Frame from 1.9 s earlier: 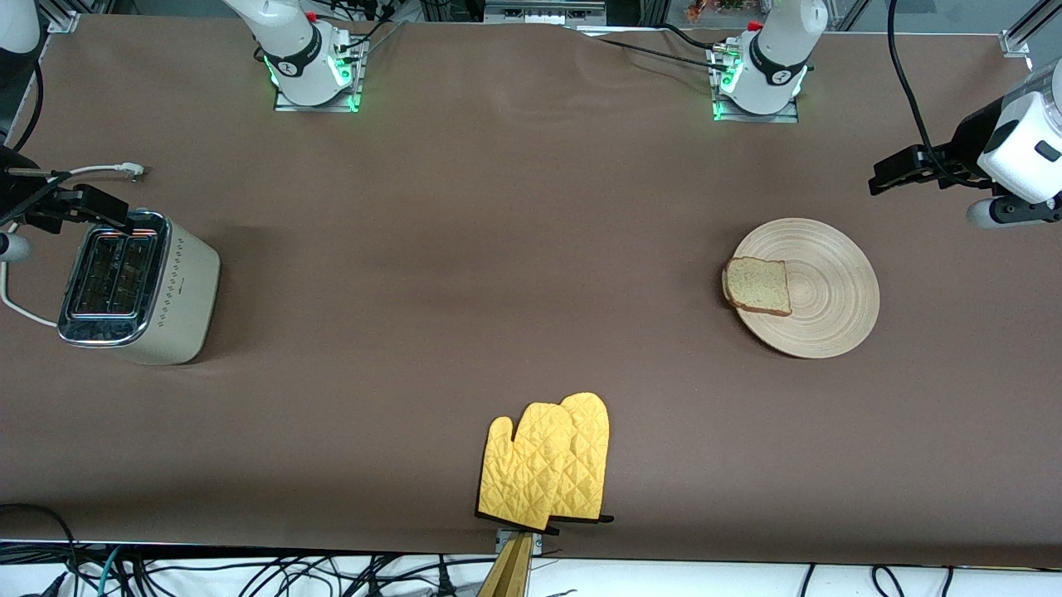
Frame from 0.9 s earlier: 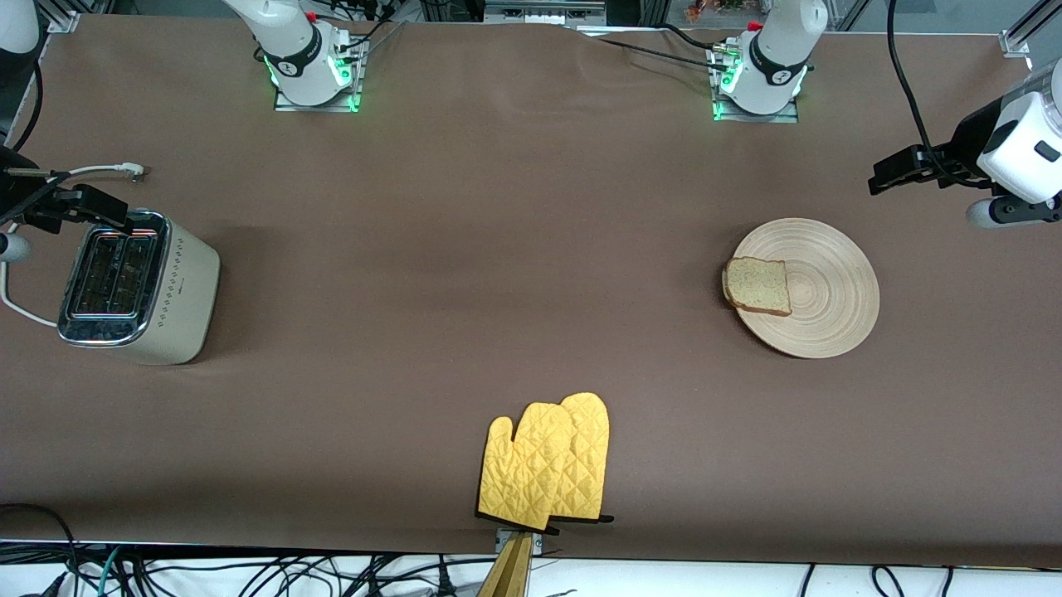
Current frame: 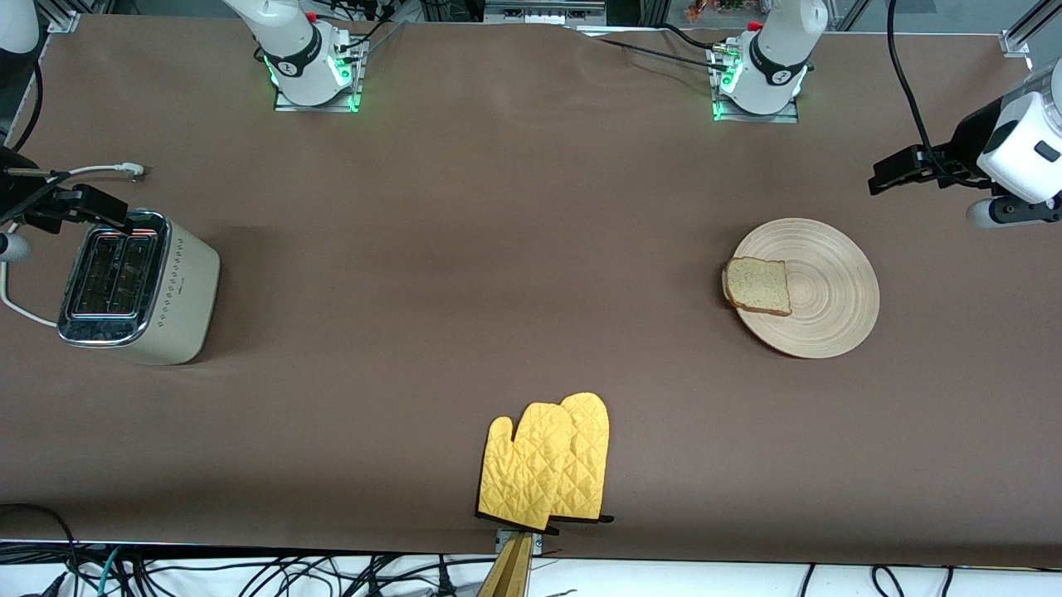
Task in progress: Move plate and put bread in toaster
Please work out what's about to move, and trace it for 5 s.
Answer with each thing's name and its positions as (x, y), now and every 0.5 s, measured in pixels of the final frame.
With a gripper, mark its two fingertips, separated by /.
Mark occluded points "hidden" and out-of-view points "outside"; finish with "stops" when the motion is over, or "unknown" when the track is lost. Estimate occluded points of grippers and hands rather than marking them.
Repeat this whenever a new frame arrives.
robot's left gripper: (873, 187)/(936, 180) (873, 187)/(936, 180) (873, 187)/(936, 180) (873, 187)/(936, 180) (873, 187)/(936, 180) (873, 187)/(936, 180) (875, 187)/(938, 180) (877, 192)/(938, 184) (925, 224)/(978, 217) (937, 247)/(971, 249) (902, 267)/(918, 274)

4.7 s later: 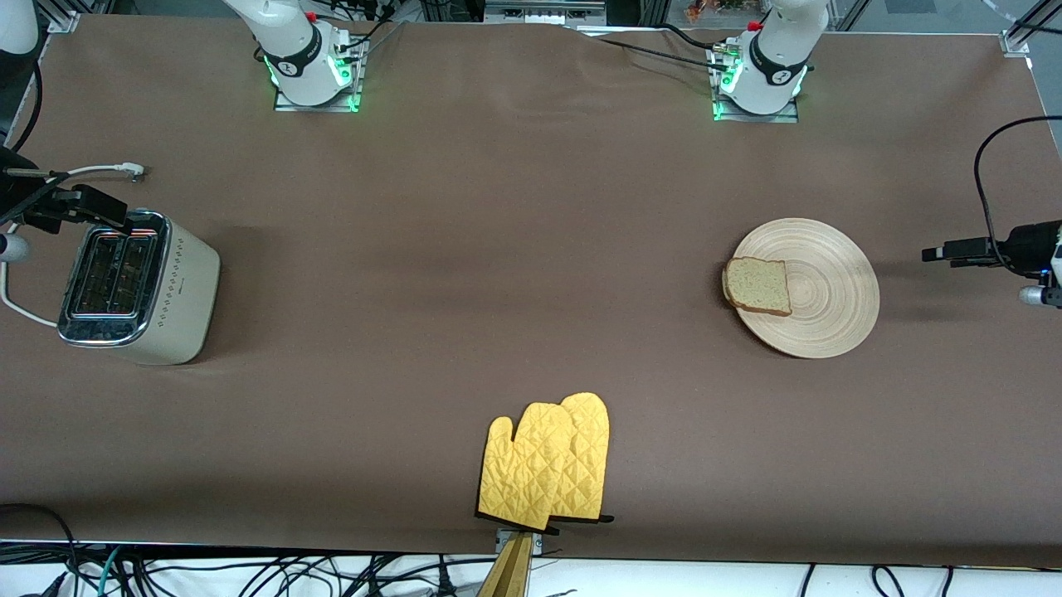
round wooden plate: (805, 287) (805, 287) (804, 287) (803, 287) (800, 287) (754, 293) (688, 295) (609, 293) (545, 297) (510, 299) (490, 299)
slice of bread: (758, 285) (758, 285) (757, 285) (755, 285) (752, 285) (703, 287) (639, 280) (563, 280) (500, 290) (467, 295) (447, 296)
robot's left gripper: (925, 255)/(952, 260) (886, 276)/(898, 283) (855, 281)/(863, 288) (839, 283)/(841, 286) (837, 283)/(838, 285) (798, 293)/(798, 296) (737, 301)/(737, 304) (654, 300)/(654, 302) (591, 300)/(592, 302) (553, 298)/(554, 300) (536, 297)/(538, 298)

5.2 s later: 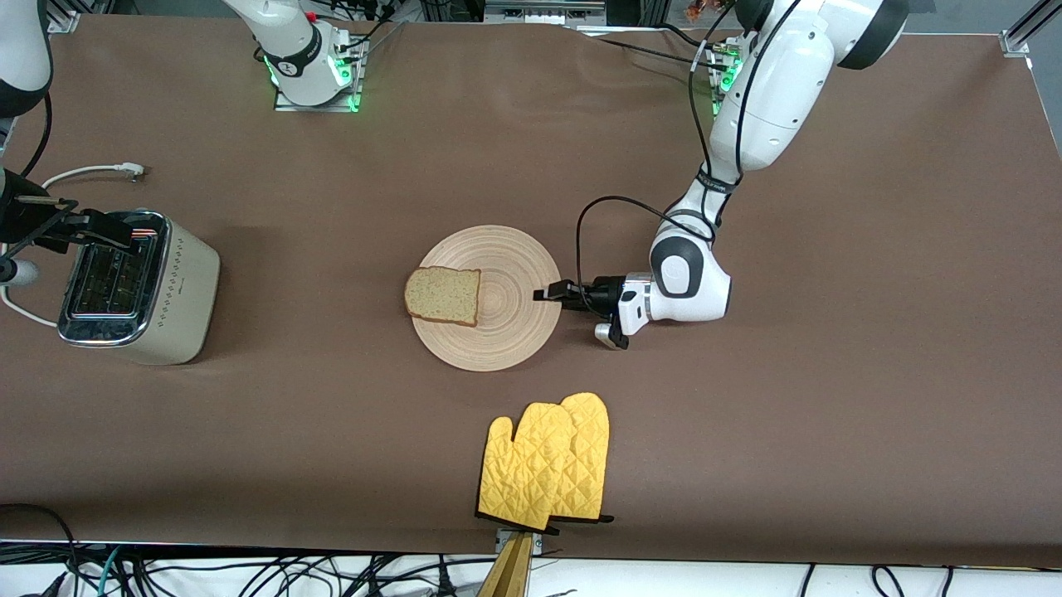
robot's left gripper: (534, 295)/(536, 296) (538, 299)/(543, 302) (557, 308)/(570, 317) (675, 316)/(692, 328) (762, 261)/(797, 271) (841, 220)/(896, 228) (867, 212)/(926, 217) (890, 195)/(954, 189) (877, 200)/(942, 192) (891, 203)/(953, 192) (901, 203)/(961, 191)
robot's right gripper: (71, 246)/(133, 249) (88, 253)/(149, 256) (161, 264)/(213, 268) (295, 299)/(338, 304) (369, 304)/(410, 310) (387, 304)/(428, 310) (391, 297)/(431, 302) (399, 291)/(436, 296) (420, 290)/(430, 291) stops

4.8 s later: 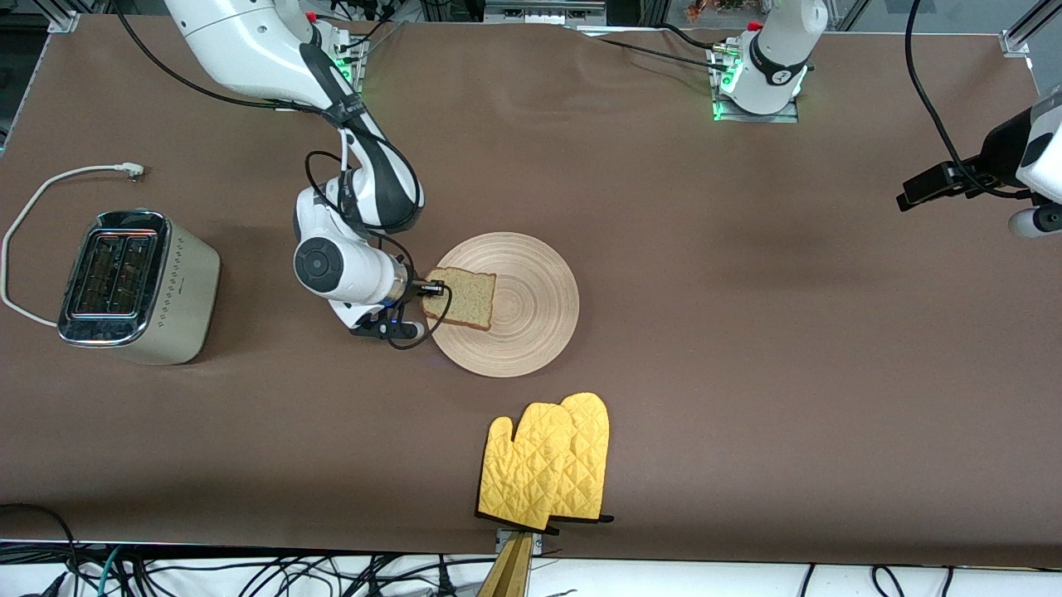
slice of bread: (460, 297) (451, 299) (404, 308) (259, 299) (129, 280) (81, 276) (76, 275) (85, 273) (92, 260) (91, 257) (97, 266)
robot's left gripper: (902, 204)/(962, 191) (889, 208)/(949, 196) (895, 209)/(955, 197) (895, 213)/(956, 201) (922, 209)/(986, 205) (928, 212)/(991, 207) (925, 214)/(988, 210) (930, 214)/(995, 210) (929, 214)/(993, 210) (922, 213)/(987, 210) (914, 213)/(979, 211)
robot's right gripper: (428, 291)/(433, 291) (423, 294)/(428, 294) (376, 303)/(382, 303) (235, 285)/(242, 285) (58, 255)/(67, 256) (24, 257)/(33, 258) (35, 261)/(43, 261) (46, 254)/(55, 254) (55, 244)/(63, 244) (55, 243)/(62, 244) (49, 256)/(57, 257)

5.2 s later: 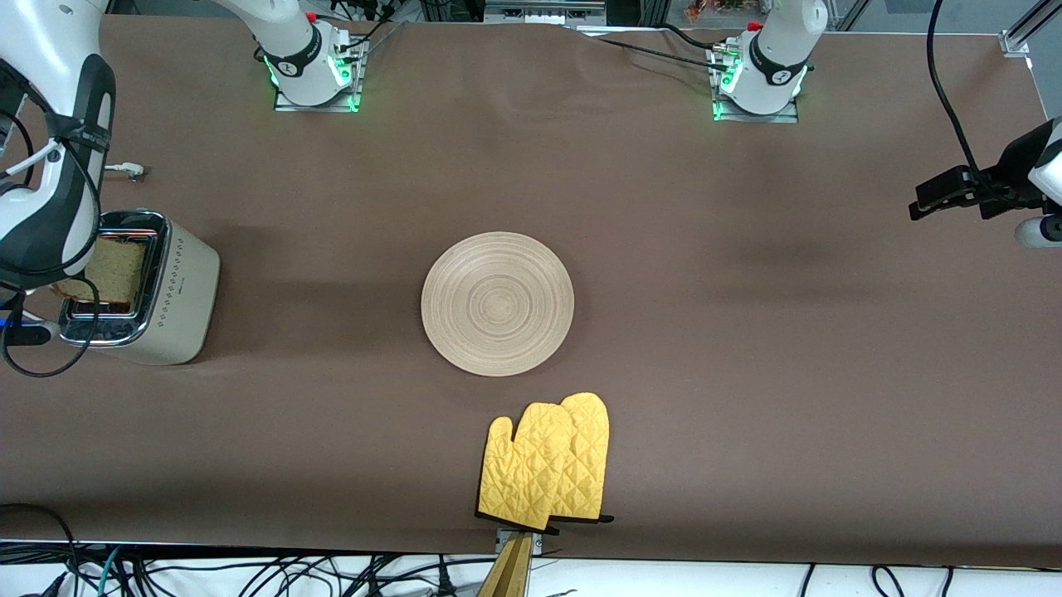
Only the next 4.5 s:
robot's right gripper: (62, 261)/(70, 261) (91, 273)/(98, 273) (117, 282)/(123, 282) (114, 285)/(127, 286) (62, 307)/(120, 307) (74, 318)/(134, 317) (109, 313)/(166, 314) (98, 261)/(155, 261) (67, 238)/(130, 239) (57, 220)/(121, 220)

